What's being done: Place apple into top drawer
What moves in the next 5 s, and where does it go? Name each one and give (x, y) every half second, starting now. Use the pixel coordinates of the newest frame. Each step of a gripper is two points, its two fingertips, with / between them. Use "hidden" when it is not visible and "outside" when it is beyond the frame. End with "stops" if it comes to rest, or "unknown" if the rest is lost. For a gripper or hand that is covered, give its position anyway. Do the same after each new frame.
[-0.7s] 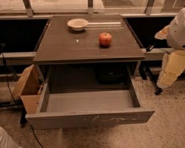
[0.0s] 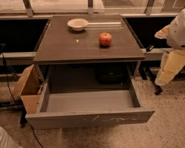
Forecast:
robot gripper: (158, 84)/(156, 35) (152, 78)/(155, 37) (146, 72)/(154, 38) (135, 61)/(146, 33) (126, 52)/(140, 29) (119, 47)/(135, 28) (116, 47)/(132, 29) (109, 47)/(123, 30) (104, 46)/(119, 30) (100, 44)/(113, 31) (98, 42)/(104, 35)

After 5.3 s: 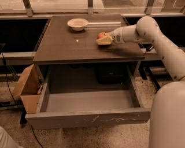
red apple: (104, 39) (109, 38) (114, 39) (114, 42) (117, 53) (119, 65) (118, 71) (114, 81) (111, 89) (110, 91) (110, 92)
robot gripper: (97, 41)/(103, 35) (103, 41)/(109, 34) (106, 42)/(113, 34) (107, 46)/(114, 37) (110, 59)/(117, 48) (111, 71)/(118, 59) (111, 77)/(117, 65) (108, 87)/(114, 74) (106, 96)/(110, 82) (106, 98)/(110, 85) (105, 99)/(108, 85)

